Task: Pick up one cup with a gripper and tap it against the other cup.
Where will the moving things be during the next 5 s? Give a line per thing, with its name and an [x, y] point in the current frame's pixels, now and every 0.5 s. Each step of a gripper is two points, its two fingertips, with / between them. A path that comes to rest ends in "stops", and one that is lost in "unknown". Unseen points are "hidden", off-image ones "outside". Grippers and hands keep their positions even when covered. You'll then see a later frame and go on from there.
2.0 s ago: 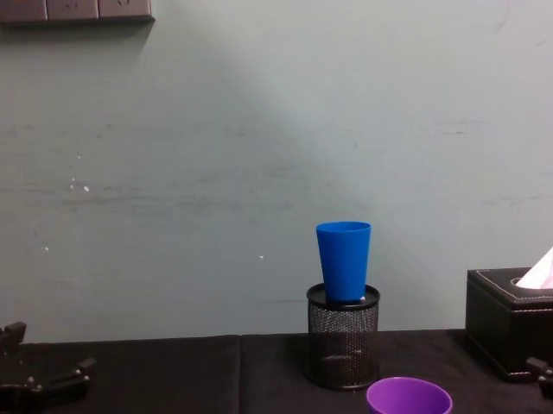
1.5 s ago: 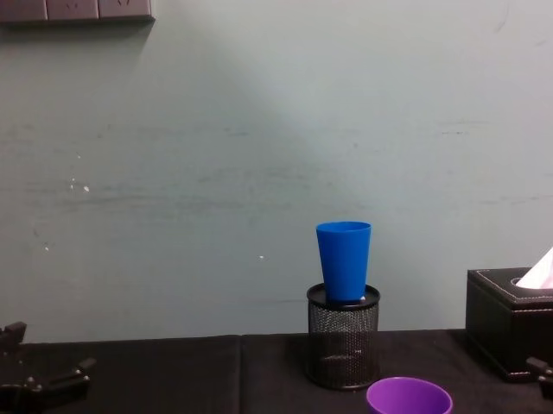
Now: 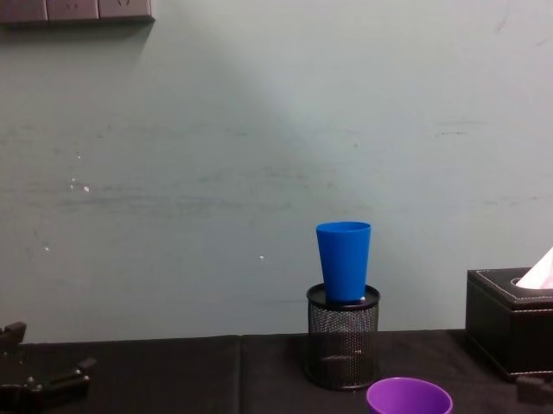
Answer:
purple plastic cup: [407, 412] [407, 412] [407, 412] [407, 412] [407, 412] [407, 412] [401, 378] [395, 314] [392, 297] stops
right gripper: [486, 412]/[520, 389] [436, 412]/[479, 405] [391, 412]/[435, 400] [365, 412]/[409, 394] [364, 412]/[399, 397] [367, 412]/[397, 399] [363, 370]/[392, 342] [359, 296]/[385, 269] [355, 275]/[383, 251] stops

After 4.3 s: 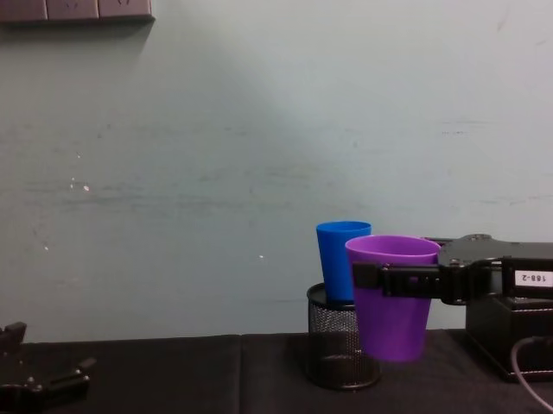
purple plastic cup: [392, 297] [392, 297] [392, 297] [392, 297] [392, 297] [392, 297] [392, 297] [389, 298] [385, 289] [377, 279] [367, 272]
right gripper: [355, 275]/[383, 251] [355, 276]/[383, 252] [355, 276]/[383, 252] [355, 276]/[383, 252] [355, 276]/[383, 252] [355, 276]/[383, 252] [355, 276]/[383, 252] [353, 278]/[380, 256] [350, 271]/[377, 250] [343, 260]/[372, 243] [336, 253]/[365, 237]

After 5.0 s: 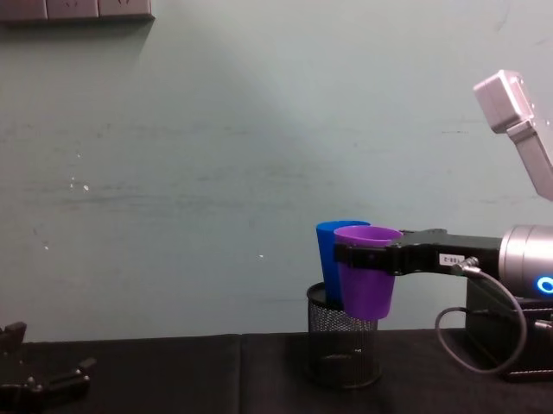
purple plastic cup: [367, 272] [361, 267] [357, 260] [355, 254] stops
right gripper: [336, 253]/[365, 237] [330, 248]/[359, 234] [327, 242]/[355, 229] [326, 236]/[354, 224] stops

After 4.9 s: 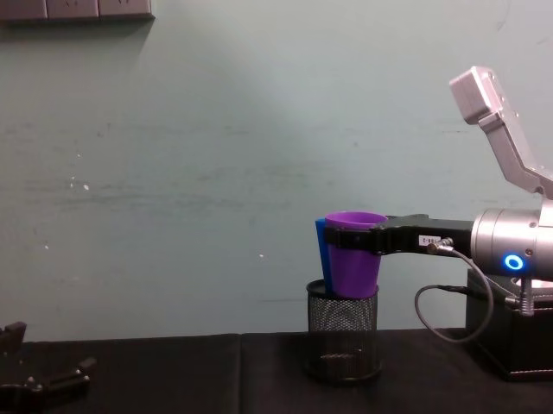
purple plastic cup: [355, 254] [355, 254] [355, 254] [355, 254] [355, 254] [355, 254] [355, 254] [353, 257] [354, 277] [364, 315] [374, 352]
right gripper: [326, 235]/[354, 223] [326, 235]/[354, 223] [326, 235]/[354, 223] [326, 235]/[354, 223] [326, 235]/[354, 223] [326, 235]/[354, 223] [325, 235]/[354, 223] [322, 238]/[351, 225] [322, 258]/[351, 243] [330, 300]/[360, 279] [338, 342]/[369, 316]

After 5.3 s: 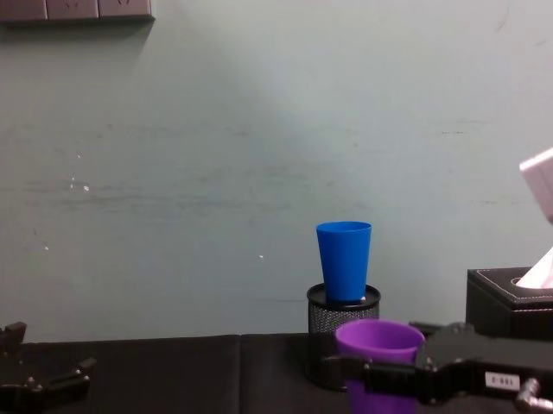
purple plastic cup: [380, 374] [376, 398] [376, 410] [378, 412] stops
right gripper: [342, 367]/[374, 337] [339, 394]/[371, 362] [339, 407]/[372, 374] [341, 412]/[374, 384] [337, 412]/[376, 385] [332, 412]/[380, 378] [342, 380]/[397, 347] [366, 297]/[436, 276] [425, 336]/[493, 314] [422, 354]/[486, 333] [423, 353]/[487, 331]

